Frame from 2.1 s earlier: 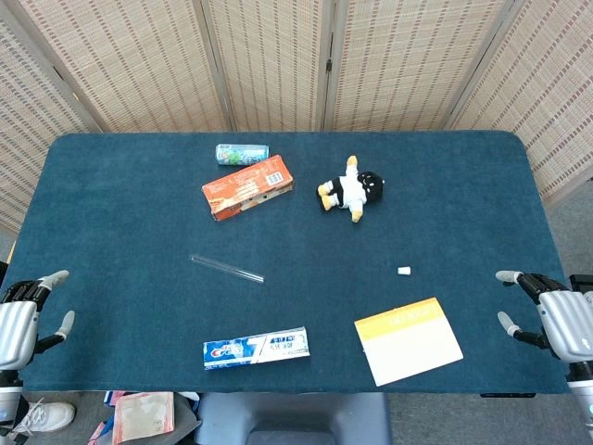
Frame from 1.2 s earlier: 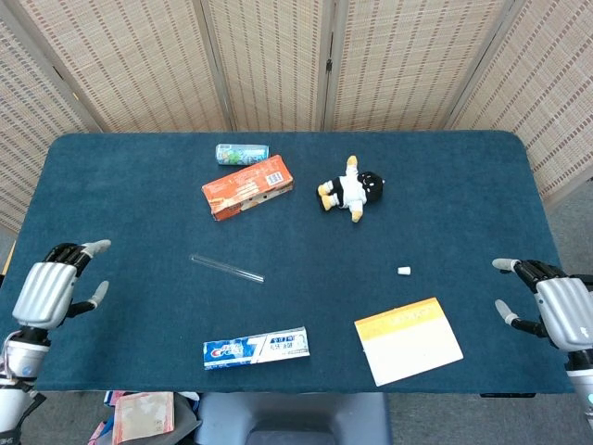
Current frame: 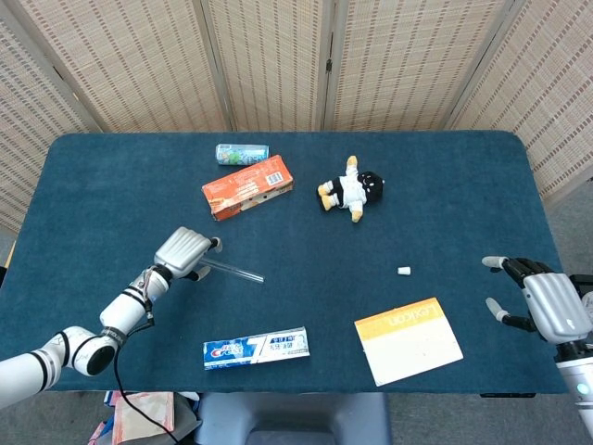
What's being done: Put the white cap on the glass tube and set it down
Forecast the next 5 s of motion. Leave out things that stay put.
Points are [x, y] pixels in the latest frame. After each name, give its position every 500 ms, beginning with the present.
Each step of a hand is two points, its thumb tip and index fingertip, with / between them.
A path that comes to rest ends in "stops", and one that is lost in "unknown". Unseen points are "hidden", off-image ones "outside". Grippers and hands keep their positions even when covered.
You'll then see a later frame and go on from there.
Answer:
clear glass tube: [227, 268] [227, 268] [227, 268] [227, 269] [228, 270] [220, 265] [202, 265] [182, 269] [183, 274] stops
left robot hand: [208, 268]/[220, 248] [216, 274]/[226, 256] [223, 277]/[230, 261] [227, 277]/[233, 264] [229, 277]/[234, 266] [224, 272]/[227, 261] [207, 271]/[210, 259] [187, 275]/[189, 262] [189, 279]/[191, 267] stops
right robot hand: [487, 299]/[483, 261] [489, 300]/[486, 261] [492, 300]/[488, 262] [494, 301]/[491, 262] [495, 301]/[492, 262] [491, 300]/[486, 261] [478, 296]/[466, 262] [460, 291]/[438, 263] [443, 290]/[425, 269] [429, 288]/[412, 270] [420, 288]/[405, 273]

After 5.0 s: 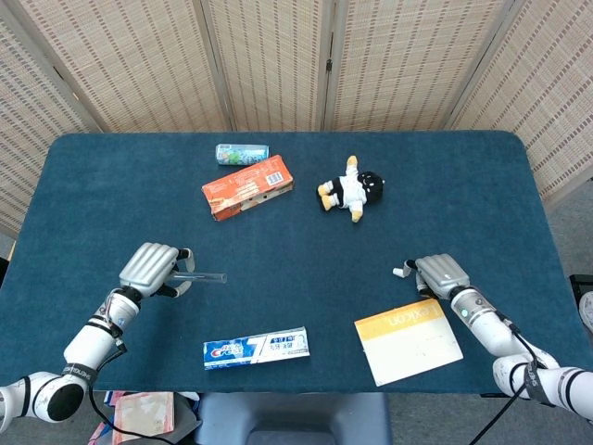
clear glass tube: [183, 276] [184, 276] [185, 276] [187, 278] [188, 280] [189, 281] [189, 281] [187, 281] [188, 276] [202, 262] [225, 255]
small white cap: [399, 273] [395, 269] [395, 269] [395, 269] [395, 269] [395, 269] [395, 269] [395, 268] [392, 263] [373, 247] [342, 242]
left robot hand: [189, 282]/[191, 270] [190, 282]/[192, 270] [191, 282]/[193, 270] [193, 284]/[194, 273] [194, 286]/[195, 275] [195, 286]/[196, 275] [194, 286]/[195, 275] [193, 286]/[194, 275] [194, 281]/[195, 270] [210, 268]/[211, 255] [234, 261]/[235, 248]
right robot hand: [420, 288]/[405, 273] [419, 286]/[400, 267] [426, 270]/[408, 241] [414, 277]/[403, 246] [406, 280]/[398, 253] [400, 277]/[395, 260] [397, 275]/[394, 262] [396, 273]/[394, 263] [394, 267]/[391, 257] [377, 253]/[374, 240] [348, 248]/[344, 234]

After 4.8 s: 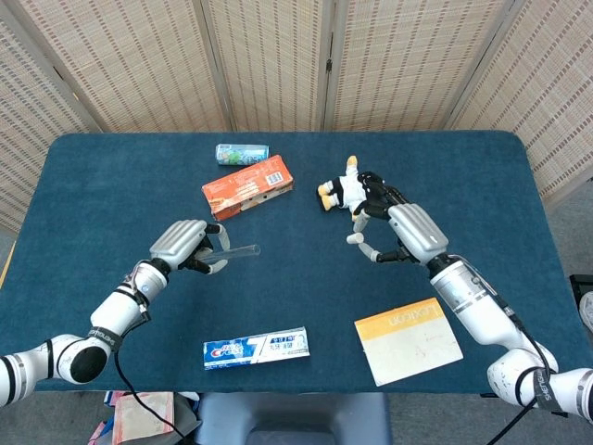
clear glass tube: [218, 256] [234, 254] [242, 253] [244, 252] [247, 254] [249, 255] [249, 256] [248, 257] [243, 257] [238, 260] [240, 266]
small white cap: [355, 238] [325, 245] [306, 244] [299, 241] [295, 243] [290, 245] [286, 246] [284, 247] [282, 251] [279, 259] [279, 271]
left robot hand: [226, 261]/[227, 248] [243, 259]/[244, 246] [250, 258]/[251, 245] [251, 258]/[252, 245] [253, 260]/[254, 247] [254, 261]/[255, 248] [255, 262]/[256, 249] [255, 262]/[255, 249] [248, 263]/[248, 250] [242, 266]/[242, 254] [243, 273]/[244, 261]
right robot hand: [360, 245]/[357, 231] [331, 251]/[327, 236] [312, 250]/[308, 235] [304, 246]/[300, 232] [301, 249]/[297, 235] [296, 250]/[292, 237] [291, 251]/[287, 238] [289, 253]/[284, 236] [294, 262]/[284, 227] [316, 259]/[307, 211] [356, 245]/[352, 194]

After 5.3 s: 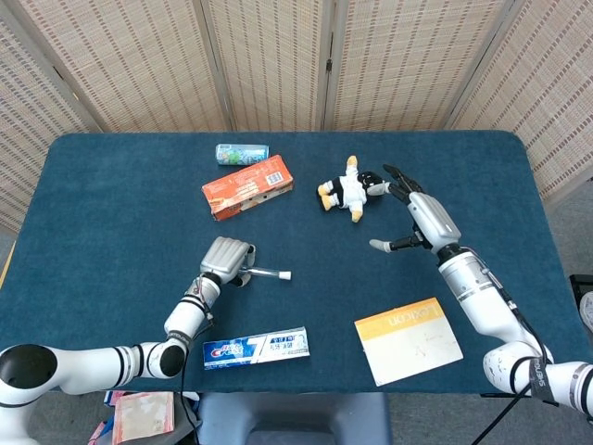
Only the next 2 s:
left robot hand: [249, 275]/[250, 264] [246, 277]/[251, 258] [195, 269]/[200, 246] [91, 275]/[90, 249] [65, 301]/[61, 270]
right robot hand: [371, 242]/[369, 191] [390, 239]/[389, 190] [442, 248]/[440, 207] [498, 278]/[492, 244] [522, 308]/[518, 273]

